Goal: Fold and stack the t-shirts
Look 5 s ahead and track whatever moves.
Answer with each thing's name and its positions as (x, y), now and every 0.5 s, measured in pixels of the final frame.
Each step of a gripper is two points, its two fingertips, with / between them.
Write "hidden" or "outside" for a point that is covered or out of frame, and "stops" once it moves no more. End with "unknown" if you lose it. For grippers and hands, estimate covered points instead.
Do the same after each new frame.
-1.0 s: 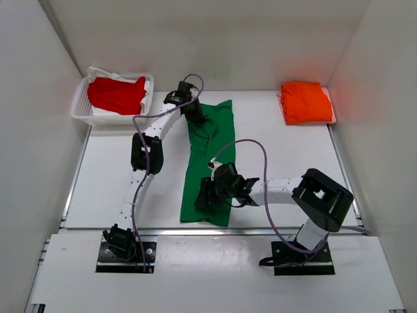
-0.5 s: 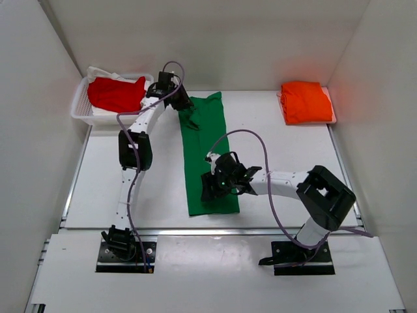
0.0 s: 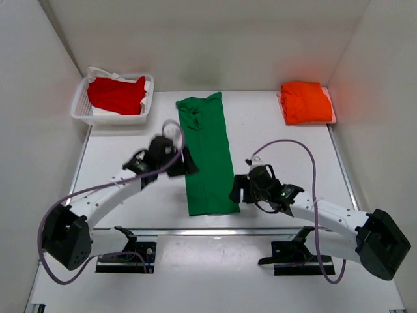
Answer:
green t-shirt: (207, 156) (207, 156) (207, 160) (206, 169) (206, 149) (206, 145) (205, 145) (205, 145) (205, 145) (208, 158) (215, 170)
robot's left gripper: (188, 171)/(198, 169) (185, 208)/(197, 205) (192, 215)/(192, 215) (180, 219)/(180, 219) (182, 163)/(182, 163) (187, 149)/(187, 149) (174, 135)/(182, 129) (167, 181)/(178, 177) (174, 175)/(182, 171) (181, 183)/(181, 183) (179, 207)/(179, 207)
robot's right gripper: (229, 196)/(244, 195) (231, 207)/(241, 208) (230, 218)/(232, 218) (228, 217)/(230, 216) (225, 166)/(226, 166) (228, 151)/(229, 151) (230, 138)/(241, 140) (222, 183)/(235, 184) (220, 178)/(228, 179) (225, 187)/(227, 187) (232, 217)/(234, 217)

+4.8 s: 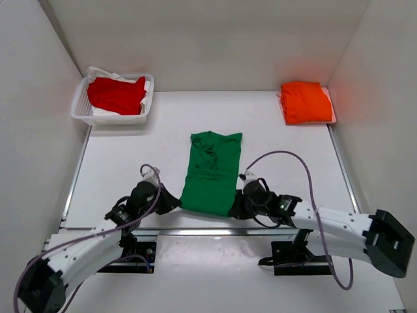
green t-shirt: (212, 174) (217, 165) (218, 159) (220, 153) (220, 153) (219, 154) (218, 155) (225, 146) (248, 125) (281, 105) (295, 100)
robot's left gripper: (180, 202)/(180, 202) (186, 176)/(186, 176) (193, 137)/(193, 137) (197, 126)/(199, 125) (184, 119)/(189, 115) (205, 162)/(210, 159) (204, 162)/(209, 159) (204, 161)/(209, 157) (187, 134)/(192, 129) (187, 146)/(192, 141) (187, 154)/(192, 149)
robot's right gripper: (229, 213)/(231, 213) (239, 185)/(241, 185) (242, 151)/(243, 152) (244, 137)/(246, 138) (247, 129)/(264, 135) (231, 152)/(250, 158) (222, 149)/(240, 154) (228, 153)/(230, 154) (253, 117)/(256, 117) (286, 98)/(289, 97) (306, 93)/(309, 93)

